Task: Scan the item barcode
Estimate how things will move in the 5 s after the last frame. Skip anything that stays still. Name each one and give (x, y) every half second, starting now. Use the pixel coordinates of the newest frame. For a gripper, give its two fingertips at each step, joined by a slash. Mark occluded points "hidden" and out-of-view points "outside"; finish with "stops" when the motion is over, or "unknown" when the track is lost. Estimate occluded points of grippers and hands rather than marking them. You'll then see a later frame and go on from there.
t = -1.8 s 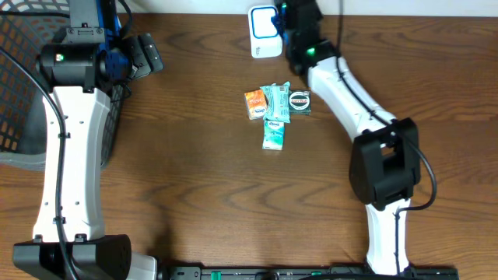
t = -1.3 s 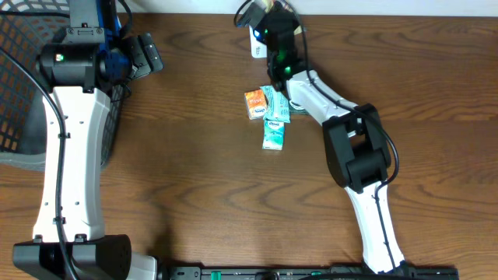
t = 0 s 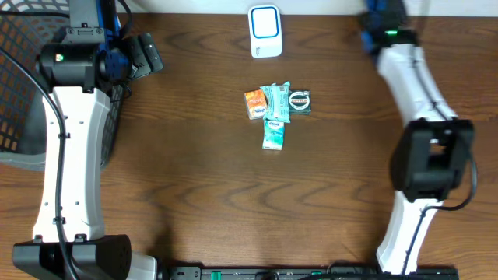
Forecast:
pale yellow snack bag with blue edge: hidden (467, 115) (479, 132) stops
small dark green box with round white logo: (300, 102) (300, 102) (300, 102) (300, 102) (300, 102) (305, 100) (303, 101) (300, 102) (303, 101) (311, 100) (317, 100)
robot's right gripper: (394, 13)/(394, 13) (457, 55)/(489, 70) (407, 55)/(425, 70) (323, 77)/(339, 81) (292, 89)/(309, 91) (313, 104)/(331, 107) (310, 103)/(327, 107) (302, 100)/(313, 102) (313, 104)/(321, 106) (335, 114)/(345, 116) (337, 97)/(352, 100)

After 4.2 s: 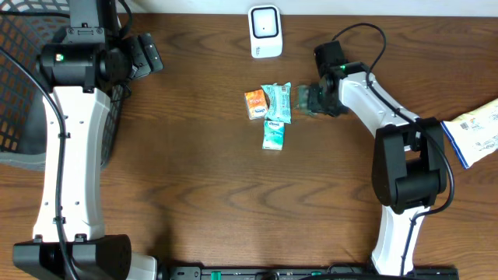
small dark green box with round white logo: (307, 100) (314, 100) (317, 100) (317, 101) (325, 103) (329, 104) (331, 105) (332, 106) (327, 105) (318, 97) (310, 82)
robot's right gripper: (320, 108)/(328, 109) (342, 116)/(352, 118) (325, 83)/(348, 86) (302, 91)/(318, 91) (329, 98)/(347, 97) (323, 101)/(350, 101) (327, 85)/(352, 90) (320, 97)/(341, 101) (321, 103)/(335, 106) (309, 81)/(317, 86) (307, 69)/(307, 73)

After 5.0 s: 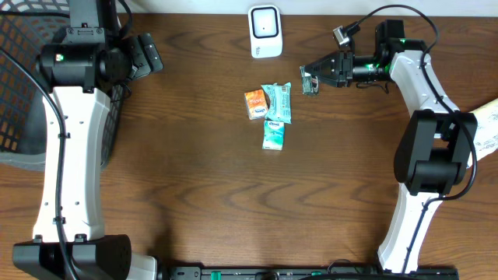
small dark green box with round white logo: (310, 81) (312, 94) (318, 102) (325, 109) stops
robot's right gripper: (307, 69)/(307, 72) (304, 82)/(310, 85) (316, 102)/(337, 100) (319, 105)/(342, 113) (322, 93)/(343, 117) (314, 95)/(332, 122) (314, 100)/(332, 124) (312, 103)/(331, 125) (314, 101)/(331, 123) (314, 108)/(331, 127) (314, 104)/(334, 118)

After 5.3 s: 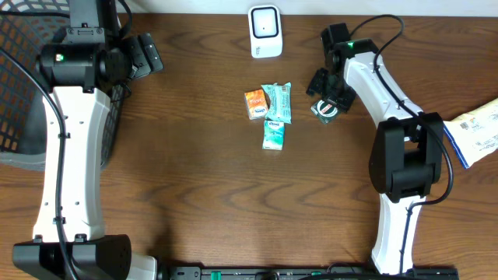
small dark green box with round white logo: (325, 110) (325, 112) (325, 109) (323, 100) (305, 77) (297, 70) (307, 98) (323, 135) (326, 133) stops
robot's right gripper: (315, 96)/(337, 107) (315, 106)/(335, 122) (318, 115)/(335, 124) (308, 90)/(325, 95) (290, 70)/(296, 71) (290, 72)/(292, 71) (305, 114)/(321, 112) (317, 139)/(346, 131) (314, 118)/(344, 111) (309, 129)/(336, 122) (313, 129)/(335, 123)

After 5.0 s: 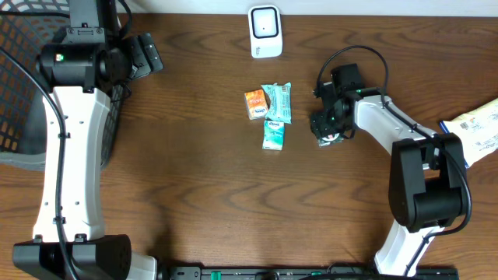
small dark green box with round white logo: (328, 134) (323, 129) (312, 100) (309, 85) (308, 87) (312, 93) (318, 102) (324, 111) (315, 109) (302, 105) (295, 94)
robot's right gripper: (314, 129)/(335, 123) (313, 131)/(331, 128) (296, 85)/(303, 88) (304, 69)/(302, 68) (302, 68)/(302, 69) (309, 89)/(326, 91) (327, 102)/(350, 101) (311, 107)/(339, 108) (313, 119)/(340, 120) (303, 117)/(319, 119) (293, 99)/(301, 101)

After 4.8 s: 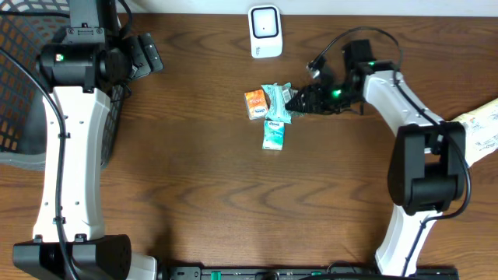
small dark green box with round white logo: (294, 102) (297, 89) (293, 35) hidden hidden hidden hidden (459, 96) hidden hidden hidden
robot's right gripper: (288, 106)/(298, 108) (292, 93)/(305, 95) (291, 24)/(310, 18) (278, 11)/(293, 1) (273, 23)/(287, 11) (320, 21)/(337, 14) (444, 66)/(466, 70) (466, 86)/(495, 97) (396, 63)/(420, 78) (298, 69)/(308, 70) (265, 85)/(275, 83)

